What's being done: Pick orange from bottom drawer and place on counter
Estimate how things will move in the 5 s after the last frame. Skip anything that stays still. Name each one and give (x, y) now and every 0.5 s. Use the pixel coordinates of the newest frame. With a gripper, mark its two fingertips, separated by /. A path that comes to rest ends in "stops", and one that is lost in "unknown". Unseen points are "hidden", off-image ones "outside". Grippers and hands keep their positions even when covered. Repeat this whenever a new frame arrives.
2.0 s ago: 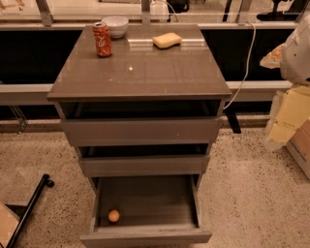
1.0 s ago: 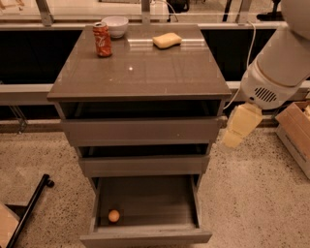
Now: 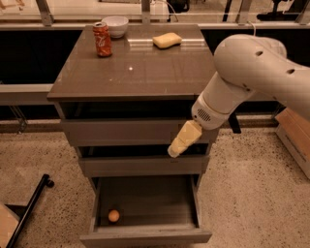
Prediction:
robot gripper with yellow fingers: (171, 154)/(202, 118) (160, 162)/(199, 135) (158, 165)/(199, 143) (157, 174)/(200, 159) (153, 182)/(196, 171) (150, 188)/(191, 179) (146, 189)/(189, 184) (139, 188)/(179, 189) (133, 187)/(171, 195) (131, 190)/(168, 198) (123, 193)/(158, 202)

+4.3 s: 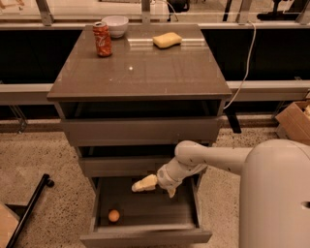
robot gripper with yellow fingers: (134, 189)/(171, 197) (125, 192)/(162, 201) (120, 194)/(156, 203) (117, 195)/(153, 204) (116, 196)/(151, 204) (115, 195)/(148, 205) (112, 197)/(144, 207) (107, 199)/(138, 210) (104, 201)/(132, 213) (100, 202)/(127, 216) (97, 205)/(120, 218)

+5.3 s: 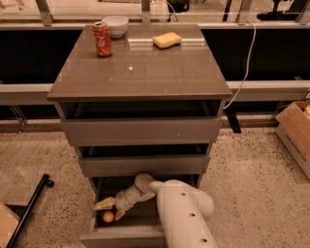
orange: (108, 217) (107, 209) (107, 201) (108, 195) stops
robot gripper with yellow fingers: (95, 208)/(116, 220) (102, 215)/(109, 220) (103, 217)/(106, 220) (103, 201)/(121, 211) (103, 195)/(128, 209) (102, 195)/(130, 210) (99, 195)/(127, 209) (99, 193)/(126, 207) (98, 192)/(123, 205) (97, 191)/(121, 204) (96, 191)/(120, 203)

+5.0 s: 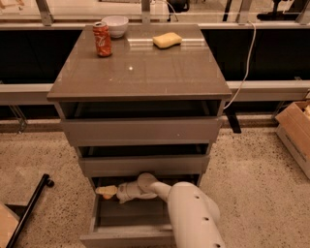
orange: (107, 194) (107, 194) (107, 193) (105, 192) (104, 191) (104, 190) (105, 189) (110, 187) (119, 184) stops
robot gripper with yellow fingers: (96, 191)/(120, 203) (95, 190)/(116, 201) (94, 188)/(113, 198) (95, 190)/(109, 197) (95, 191)/(106, 196) (96, 191)/(103, 195) (97, 189)/(104, 193) (104, 187)/(110, 191) (112, 185)/(119, 189) stops

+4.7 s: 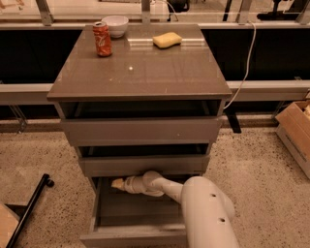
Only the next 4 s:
robot gripper with yellow fingers: (112, 185)/(119, 189) (112, 185)/(119, 189) (112, 185)/(119, 189) (112, 185)/(119, 189) (112, 185)/(119, 189) (112, 185)/(119, 189) (109, 183)/(122, 189) (105, 181)/(127, 190) (105, 181)/(128, 190)

